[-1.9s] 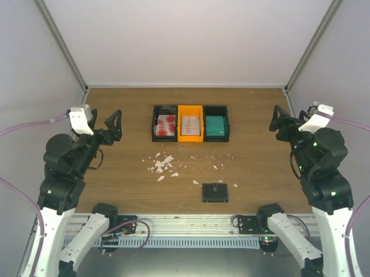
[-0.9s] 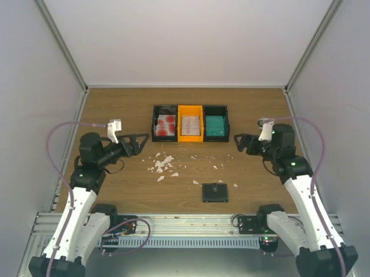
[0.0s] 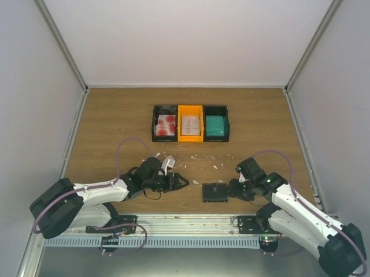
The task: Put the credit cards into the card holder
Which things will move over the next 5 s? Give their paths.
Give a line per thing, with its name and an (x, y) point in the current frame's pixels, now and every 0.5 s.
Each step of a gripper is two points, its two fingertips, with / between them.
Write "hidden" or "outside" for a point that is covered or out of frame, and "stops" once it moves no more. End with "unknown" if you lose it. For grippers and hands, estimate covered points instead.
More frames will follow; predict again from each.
black card holder: (215, 193) (209, 192) (192, 177) (182, 171) (182, 171) (178, 177) (176, 176) (176, 172) (177, 167) stops
robot's left gripper: (180, 185)/(188, 183) (176, 180)/(185, 178) (168, 174)/(179, 172) (168, 176)/(178, 173) (168, 183)/(176, 179) (170, 184)/(176, 180) (170, 180)/(177, 176) (173, 175)/(174, 175) (175, 167)/(176, 167) (176, 169)/(177, 169) (174, 166)/(174, 166)
robot's right gripper: (225, 192)/(233, 194) (215, 200)/(219, 201) (191, 179)/(195, 181) (189, 161)/(200, 159) (186, 163)/(194, 160) (185, 177)/(190, 176) (183, 178)/(186, 177) (184, 176)/(192, 175) (179, 162)/(190, 159) (178, 165)/(191, 161) (192, 162)/(198, 161)

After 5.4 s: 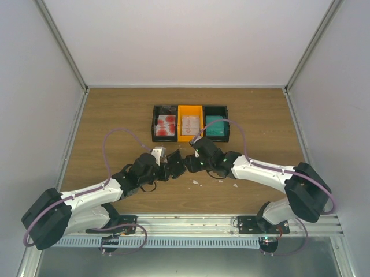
black card holder: (176, 164) (176, 167) (178, 168) (179, 165) (177, 165) (180, 162) (182, 164) stops
robot's left gripper: (173, 166)/(174, 166) (173, 167)/(174, 167) (164, 168)/(175, 167) (157, 163)/(167, 161) (158, 163)/(166, 161) (168, 167)/(173, 165) (168, 169)/(173, 167) (170, 164)/(175, 163) (169, 166)/(175, 164) (173, 166)/(179, 165) (184, 167)/(190, 167)
robot's right gripper: (184, 162)/(193, 159) (186, 164)/(189, 164) (191, 167)/(192, 167) (184, 159)/(184, 159) (187, 159)/(187, 158) (201, 161)/(202, 160) (207, 170)/(209, 170) (194, 153)/(203, 151) (188, 165)/(196, 163) (189, 168)/(197, 166) (199, 159)/(206, 158)

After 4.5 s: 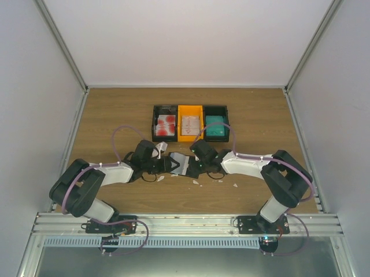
black and orange three-bin tray: (190, 123) (190, 123) (190, 123) (190, 123) (190, 123) (190, 123) (191, 123) (192, 124) (193, 126) (197, 131) (200, 134)
pale pink credit card: (190, 125) (190, 125) (190, 125) (190, 125) (190, 125) (190, 125) (191, 126) (192, 126) (193, 128) (197, 133) (199, 136)
robot's left gripper: (173, 166)/(179, 165) (185, 167)/(191, 167) (193, 168)/(200, 168) (190, 167)/(194, 167) (188, 162)/(190, 162) (184, 155)/(186, 155) (175, 147)/(177, 146) (171, 147)/(173, 146) (172, 146)/(174, 145) (175, 147)/(178, 146) (180, 145)/(182, 144)
robot's right gripper: (190, 168)/(197, 166) (200, 158)/(207, 157) (206, 154)/(214, 154) (205, 138)/(210, 137) (200, 124)/(205, 121) (190, 125)/(195, 120) (187, 127)/(191, 120) (187, 131)/(190, 124) (187, 136)/(190, 130) (191, 142)/(195, 135) (193, 141)/(200, 132)

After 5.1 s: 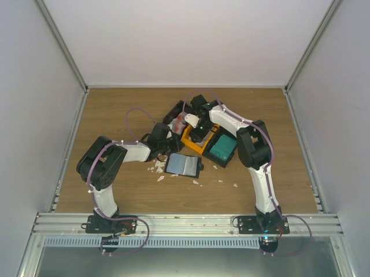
robot's right gripper: (193, 142)/(199, 134) (193, 140)/(197, 135) (191, 144)/(194, 140) (190, 145)/(195, 138) (189, 145)/(197, 135) (187, 149)/(194, 141) (188, 147)/(194, 141) (189, 145)/(193, 141) (191, 144)/(194, 141) (193, 142)/(194, 141) (194, 131)/(195, 131)

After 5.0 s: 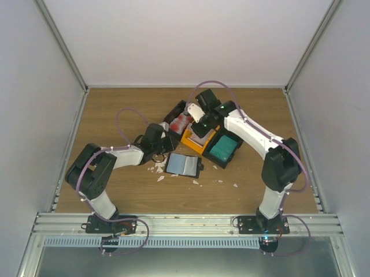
pale pink credit card: (199, 133) (199, 151) (191, 161) (187, 162) (184, 163) (182, 163) (182, 163) (180, 163) (178, 163) stops
robot's left gripper: (175, 143)/(178, 142) (166, 149)/(174, 147) (167, 160)/(172, 159) (167, 164)/(171, 163) stops
robot's right gripper: (194, 130)/(195, 130) (200, 147)/(200, 147) (190, 154)/(190, 155) (187, 160)/(187, 160) (186, 161)/(186, 161) (182, 160)/(183, 161) (184, 161)/(184, 162) (181, 161)/(181, 161) (179, 159)/(183, 161) (181, 162)/(187, 163) (181, 162)/(182, 162)

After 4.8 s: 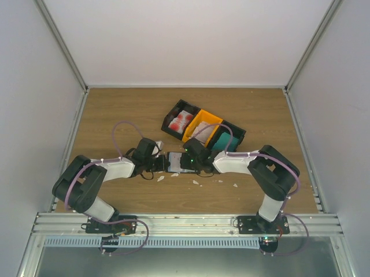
pale pink credit card: (176, 162) (176, 162) (176, 162) (176, 162) (178, 162) (187, 163) stops
robot's left gripper: (168, 165)/(170, 164) (167, 164)/(171, 164) (169, 163)/(174, 163) (170, 165)/(176, 165) (176, 165)/(180, 165) (186, 162)/(193, 163) (183, 156)/(194, 157) (173, 150)/(184, 150) (181, 154)/(189, 153) (188, 151)/(193, 150) (193, 148)/(196, 148)
robot's right gripper: (181, 162)/(183, 162) (181, 161)/(186, 161) (182, 164)/(184, 164) (183, 165)/(183, 165) (182, 162)/(185, 162) (207, 142)/(215, 143) (213, 137)/(223, 135) (220, 142)/(233, 138) (217, 147)/(226, 142) (217, 151)/(226, 144) (215, 152)/(223, 146)

